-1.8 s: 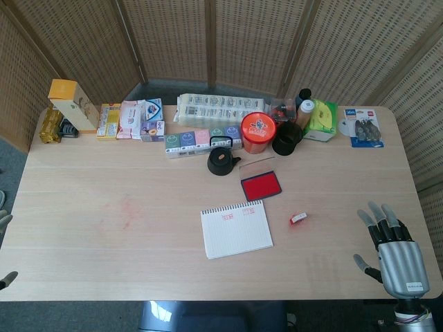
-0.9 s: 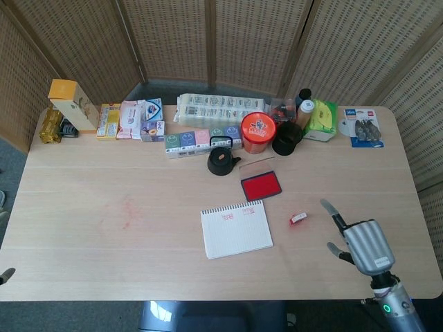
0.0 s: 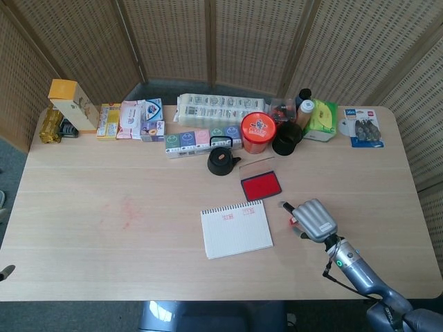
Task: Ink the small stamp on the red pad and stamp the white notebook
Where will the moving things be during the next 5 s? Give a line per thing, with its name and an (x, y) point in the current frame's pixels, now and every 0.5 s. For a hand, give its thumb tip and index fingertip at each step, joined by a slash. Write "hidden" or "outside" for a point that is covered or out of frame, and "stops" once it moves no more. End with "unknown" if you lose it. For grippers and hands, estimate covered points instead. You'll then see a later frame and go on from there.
small red and white stamp: (298, 219) (298, 219) (298, 219) (298, 218) (298, 218) (293, 217) (277, 207) (253, 191) (251, 186) (253, 186) (249, 187)
right robot hand: (293, 228)/(280, 204) (299, 224)/(287, 207) (302, 223)/(293, 209) (303, 221)/(296, 211) (302, 221)/(296, 212) (297, 220)/(291, 211) (280, 211)/(273, 202) (257, 195)/(250, 185) (254, 190)/(247, 180) (257, 189)/(250, 180) (253, 191)/(245, 181)

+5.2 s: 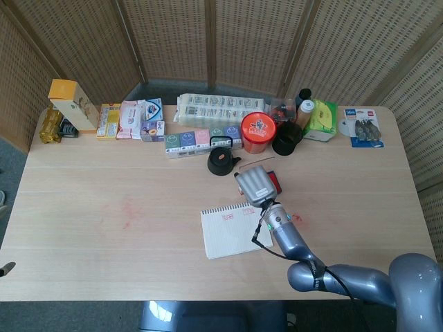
small red and white stamp: (246, 189) hidden hidden (258, 219) (258, 219) (258, 219) (258, 219) (258, 219) (253, 221) hidden hidden
right robot hand: (251, 192)/(242, 183) (260, 208)/(251, 196) (259, 218)/(251, 206) (259, 221)/(252, 211) (261, 221)/(254, 212) (262, 222)/(256, 212) (262, 221)/(256, 212) (262, 221)/(256, 212) (257, 224)/(250, 214) (235, 226)/(228, 216) (226, 226)/(220, 216)

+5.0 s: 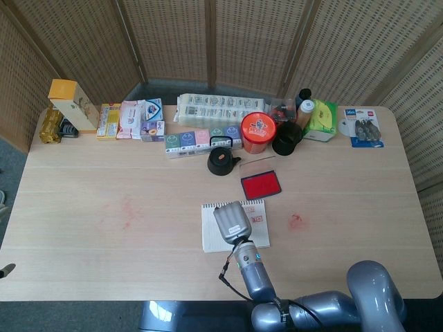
small red and white stamp: hidden hidden hidden hidden hidden hidden hidden (288, 202) (299, 205) (302, 209) (301, 210)
left robot hand: (15, 265)/(8, 207) (15, 264)/(8, 207) (15, 265)/(8, 207) (15, 264)/(9, 207) (15, 264)/(9, 207) (15, 266)/(9, 208) (16, 267)/(11, 210) (19, 267)/(16, 210) stops
right robot hand: (226, 226)/(220, 216) (228, 225)/(222, 216) (229, 226)/(223, 217) (229, 225)/(223, 216) (230, 226)/(224, 217) (224, 229)/(218, 218) (260, 210)/(254, 197) (292, 205)/(287, 194) (303, 209)/(299, 198) (307, 212)/(303, 202) (305, 213)/(301, 202)

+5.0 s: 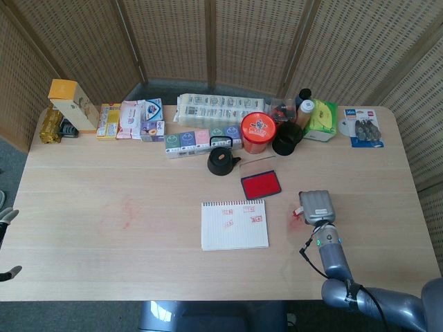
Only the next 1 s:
right robot hand: (305, 213)/(301, 202) (299, 219)/(293, 201) (313, 224)/(308, 191)

